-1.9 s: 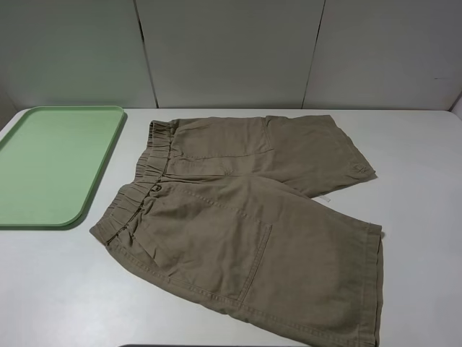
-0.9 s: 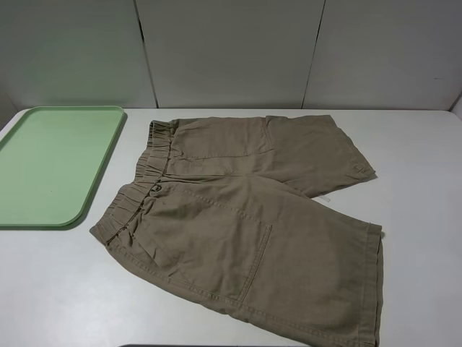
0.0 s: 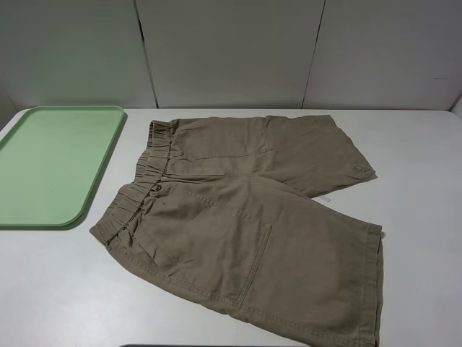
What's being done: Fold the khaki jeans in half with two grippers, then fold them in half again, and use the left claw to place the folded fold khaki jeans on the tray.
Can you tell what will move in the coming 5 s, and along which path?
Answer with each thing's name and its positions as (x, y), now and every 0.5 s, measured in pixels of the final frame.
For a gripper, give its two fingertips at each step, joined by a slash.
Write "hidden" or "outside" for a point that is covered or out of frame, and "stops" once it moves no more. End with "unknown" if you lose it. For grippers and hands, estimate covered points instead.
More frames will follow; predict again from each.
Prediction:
left gripper: outside outside outside (21, 319)/(30, 234) (48, 292)/(59, 223) (89, 279)/(103, 218) (109, 276)/(121, 219) (124, 273)/(135, 219) (123, 273)/(134, 221) (122, 271)/(132, 230) (127, 253)/(130, 244)
right gripper: outside outside (398, 277)/(426, 193) (376, 339)/(400, 247) (375, 346)/(386, 289) (367, 346)/(378, 293) (345, 346)/(358, 297) (325, 346)/(340, 303) (321, 346)/(336, 307) (321, 346)/(336, 308) (321, 345)/(333, 311)

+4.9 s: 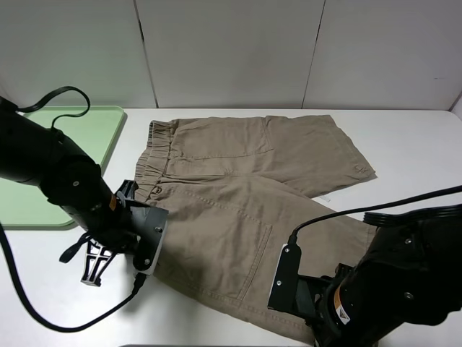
khaki shorts: (256, 220) (255, 220) (254, 219) (252, 213) (251, 207) (248, 201) (243, 199) (243, 197) (241, 192) (237, 184) (233, 177)
left gripper: (127, 253)/(130, 244) (127, 253)/(130, 244) (126, 251)/(128, 242) (120, 243)/(123, 235) (114, 235)/(117, 227) (105, 227)/(108, 219) (77, 225)/(79, 217) (66, 224)/(68, 216) (82, 210)/(83, 201) (104, 189)/(104, 181) (127, 168)/(125, 160)
right gripper: (321, 346)/(336, 309) (318, 340)/(326, 319) (317, 329)/(320, 320) (323, 300)/(326, 291) (328, 272)/(331, 263) (335, 246)/(338, 237) (339, 235)/(343, 227) (341, 211)/(345, 202) (332, 182)/(336, 174) (317, 157)/(321, 150) (302, 132)/(306, 125)

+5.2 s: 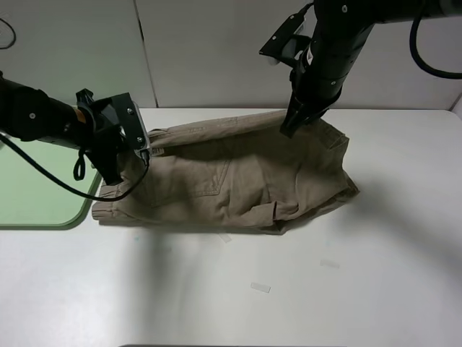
left gripper: (136, 159)/(133, 152) (141, 153)/(138, 146) (142, 149)/(138, 142) (144, 150)/(140, 142) (143, 148)/(138, 142) (145, 151)/(139, 144) (146, 148)/(140, 141) (146, 147)/(141, 140) (146, 147)/(141, 140) (146, 148)/(141, 140) (148, 151)/(142, 140)
right gripper: (296, 121)/(300, 116) (299, 120)/(303, 115) (302, 130)/(321, 115) (300, 140)/(328, 113) (311, 141)/(350, 111) (336, 141)/(387, 111) outside outside outside outside outside

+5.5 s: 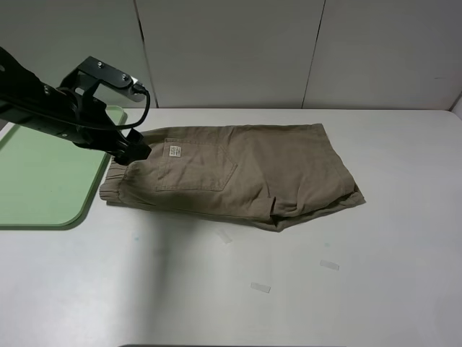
khaki shorts: (232, 173) (232, 173) (232, 173) (232, 173) (232, 173) (232, 173) (241, 173) (247, 173) (233, 172) (203, 173) (192, 177)
left gripper: (149, 155)/(144, 140) (156, 146)/(164, 137) (72, 144)/(129, 150) (88, 159)/(141, 159) (102, 170)/(153, 167) (113, 173)/(160, 167) (135, 169)/(160, 165) (150, 166)/(160, 164) (138, 159)/(147, 158) (114, 139)/(122, 139) (117, 127)/(125, 128)

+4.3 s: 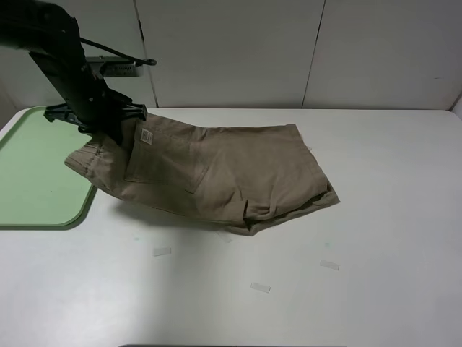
khaki shorts: (206, 171) (196, 175) (185, 179) (205, 181) (219, 183) (220, 183) (220, 183) (220, 183) (220, 183) (221, 181) (224, 181)
left gripper: (113, 143)/(121, 143) (116, 132)/(124, 132) (119, 120)/(127, 121) (164, 125)/(172, 126) (182, 134)/(220, 127) (180, 130)/(235, 121) (157, 136)/(216, 133) (151, 159)/(207, 154) (156, 180)/(209, 175) (163, 183)/(213, 176) (181, 177)/(209, 173)

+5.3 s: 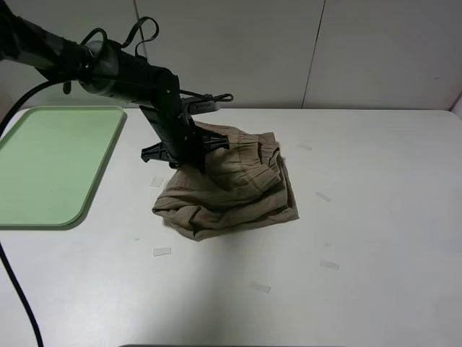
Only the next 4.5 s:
khaki shorts: (227, 181) (172, 171) (124, 166) (80, 165) (55, 164) (45, 162) (42, 164) stops
left gripper: (195, 172)/(204, 172) (150, 153)/(157, 153) (105, 145)/(112, 146) (61, 146)/(68, 147) (39, 147)/(46, 147) (33, 146)/(41, 146) (8, 140)/(40, 137) (0, 100)/(34, 95) outside outside

